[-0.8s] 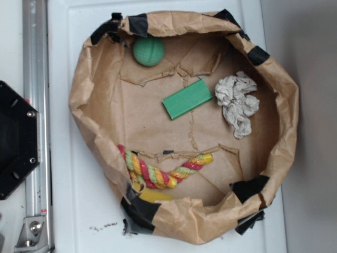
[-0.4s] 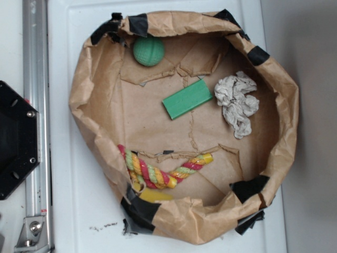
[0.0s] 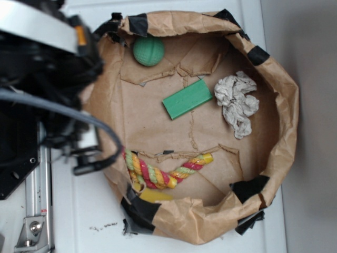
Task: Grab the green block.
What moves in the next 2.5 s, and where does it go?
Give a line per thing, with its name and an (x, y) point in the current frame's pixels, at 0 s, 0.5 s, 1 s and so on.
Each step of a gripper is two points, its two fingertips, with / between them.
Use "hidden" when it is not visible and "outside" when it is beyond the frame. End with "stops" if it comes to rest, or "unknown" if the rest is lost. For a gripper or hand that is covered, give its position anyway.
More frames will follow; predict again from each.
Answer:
green block: (187, 99) (187, 99) (187, 99) (187, 99) (188, 98) (197, 92)
robot gripper: (66, 63)/(83, 129) (152, 68)/(170, 130) (160, 78)/(176, 132) (174, 76)/(190, 125) (181, 83)/(192, 114) (190, 79)/(199, 106)

